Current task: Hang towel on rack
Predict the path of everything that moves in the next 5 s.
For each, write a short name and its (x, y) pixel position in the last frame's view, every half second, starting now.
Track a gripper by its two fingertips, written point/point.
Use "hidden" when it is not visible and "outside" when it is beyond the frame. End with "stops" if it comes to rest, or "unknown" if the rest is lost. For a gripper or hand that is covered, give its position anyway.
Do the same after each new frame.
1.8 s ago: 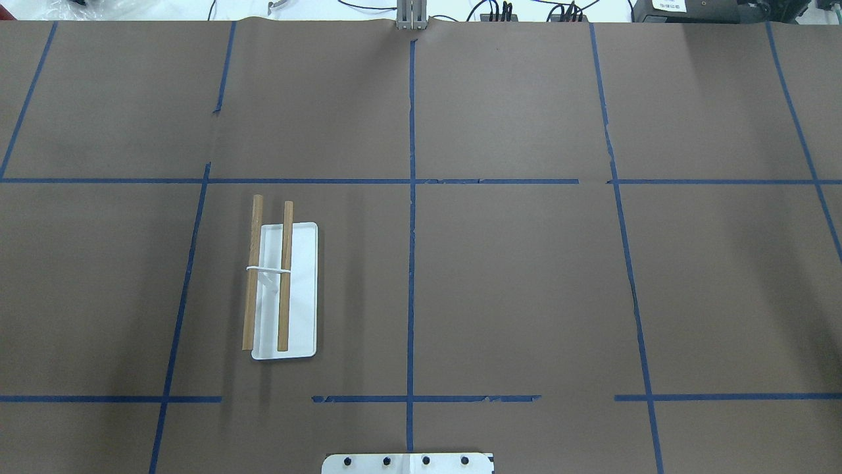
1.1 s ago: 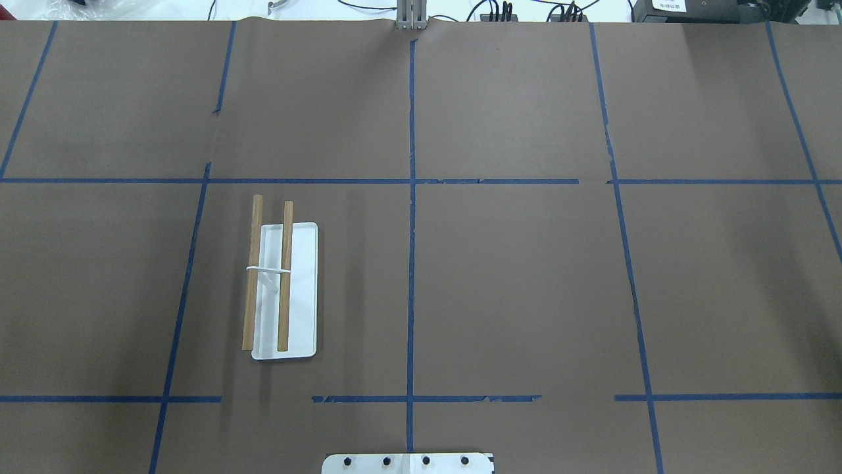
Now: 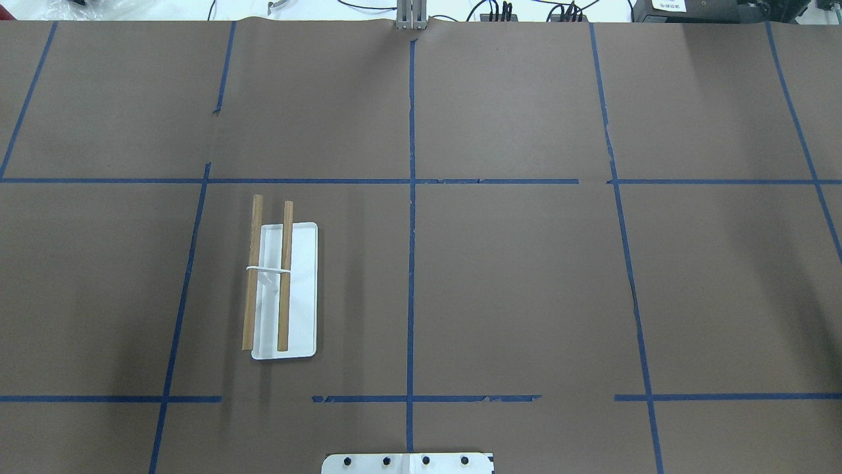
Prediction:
purple towel: hidden hidden hidden hidden hidden hidden hidden hidden (826, 213) (758, 165) (588, 161)
robot's left gripper: outside outside outside outside outside outside outside outside outside outside/(13, 101) (105, 70)/(150, 62)
robot's right gripper: outside outside outside outside outside outside outside outside outside (824, 96)/(825, 96) (620, 93)/(620, 93)

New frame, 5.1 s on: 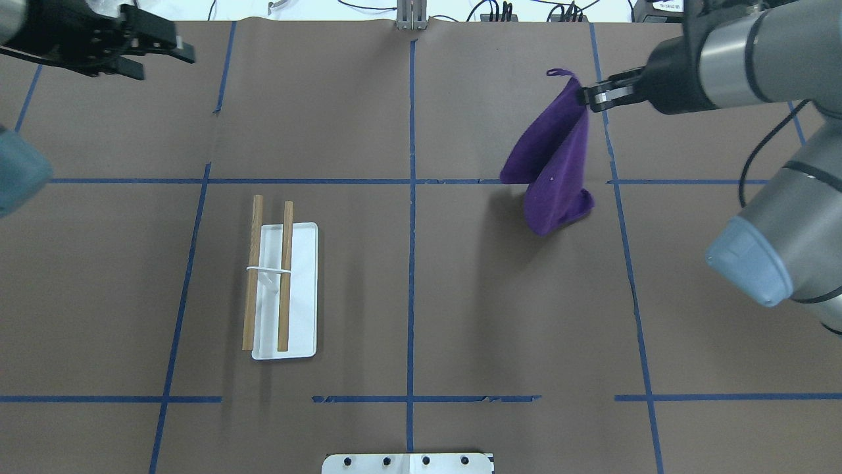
purple towel: (551, 161) (480, 186) (410, 211) (400, 213) (401, 215) (406, 211) (403, 212) (415, 188) (412, 182) (404, 192) (401, 199)
robot's left gripper: (140, 72)/(187, 59) (259, 121)/(305, 94) (319, 174)/(357, 146) (352, 200)/(384, 172) (361, 208)/(390, 182) (377, 194)/(377, 194) (375, 199)/(382, 192) (361, 211)/(393, 181) (365, 194)/(393, 161) (356, 168)/(382, 132) (363, 169)/(389, 134)
robot's right gripper: (584, 96)/(585, 96) (471, 124)/(471, 124) (414, 150)/(415, 150) (397, 156)/(397, 155) (397, 149)/(397, 149) (398, 147)/(398, 147) (399, 144)/(400, 144) (411, 118)/(412, 118) (413, 109)/(413, 109) (406, 130)/(407, 130) (399, 131)/(400, 130)

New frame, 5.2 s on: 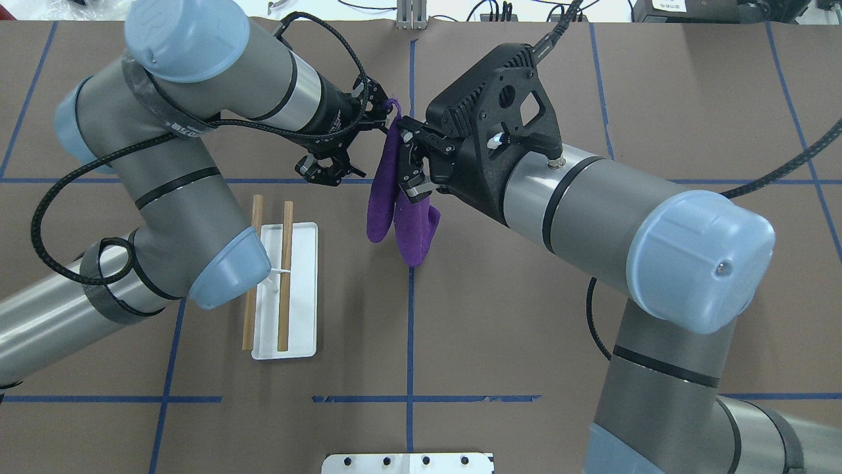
purple towel: (401, 195) (407, 188) (410, 188) (411, 189) (396, 200) (363, 225) (333, 241) (302, 256) (271, 262) (275, 264) (283, 266)
robot's left gripper: (362, 171)/(389, 136) (368, 182)/(396, 148) (379, 199)/(406, 165) (397, 189)/(398, 188) (393, 185)/(394, 184) (359, 175)/(360, 174) (311, 195)/(312, 194) (247, 226)/(248, 226) (197, 250)/(199, 250) (171, 254)/(191, 256) (72, 244)/(121, 242)
robot's right gripper: (403, 127)/(404, 126) (406, 119)/(406, 119) (403, 113)/(404, 113) (403, 113)/(404, 112) (406, 123)/(408, 122) (419, 178)/(458, 154) (499, 188)/(554, 167) (581, 179)/(637, 169) (659, 191)/(715, 179) (690, 199)/(747, 187) (742, 209)/(802, 202)

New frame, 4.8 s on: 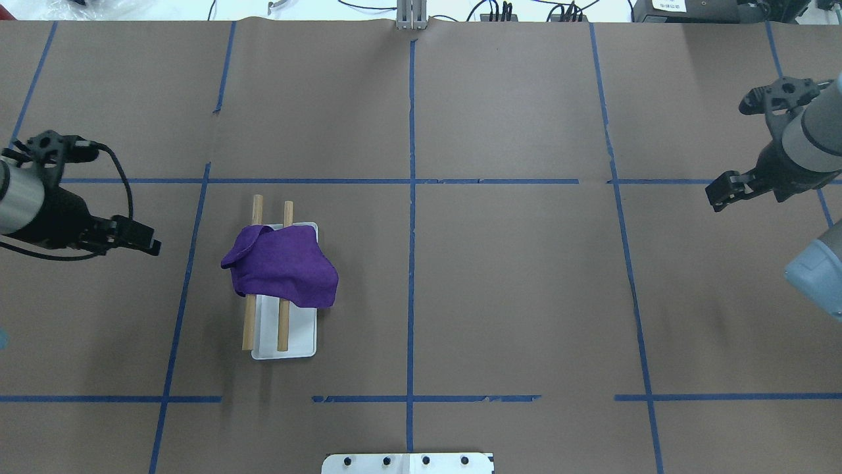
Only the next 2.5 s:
robot's left gripper: (116, 250)/(158, 251) outside/(37, 228) outside outside outside outside
robot's right gripper: (718, 205)/(777, 196) (799, 218)/outside outside outside stops

